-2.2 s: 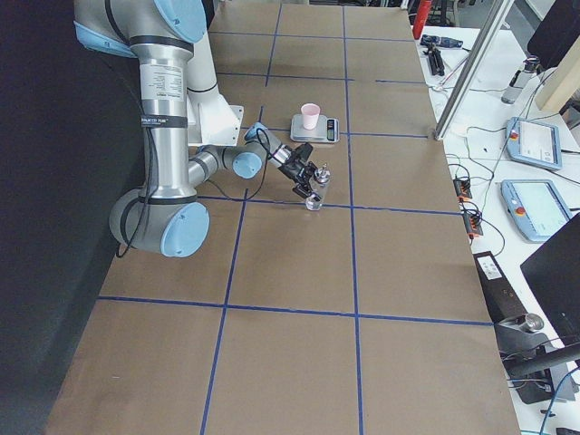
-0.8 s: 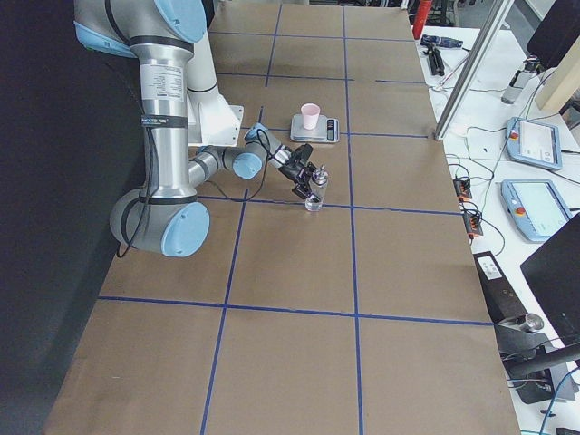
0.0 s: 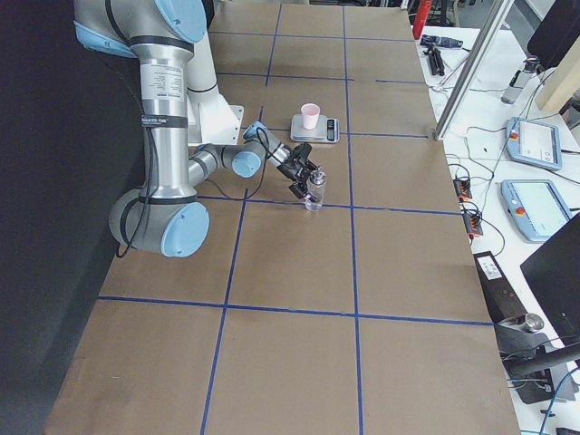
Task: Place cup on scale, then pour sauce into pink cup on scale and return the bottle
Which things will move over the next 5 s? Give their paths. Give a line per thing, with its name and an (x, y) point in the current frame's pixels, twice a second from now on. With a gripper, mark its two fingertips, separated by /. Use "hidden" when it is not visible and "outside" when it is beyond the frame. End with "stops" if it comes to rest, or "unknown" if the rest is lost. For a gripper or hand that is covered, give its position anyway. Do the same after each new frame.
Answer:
robot's right gripper: (323, 185)/(316, 201) (311, 183)/(304, 198) (291, 163)/(284, 175) (293, 139)/(287, 149) (311, 137)/(310, 147) (334, 155)/(340, 172) (342, 195)/(353, 220) (337, 224)/(348, 252) (337, 253)/(345, 283) (333, 264)/(340, 293) (330, 273)/(335, 303)

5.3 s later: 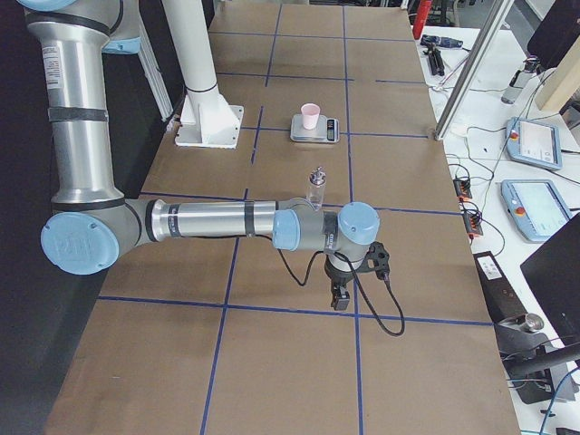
robot's right gripper: (329, 273)/(335, 304) (332, 273)/(337, 304) (328, 277)/(331, 309) (327, 282)/(329, 314) stops

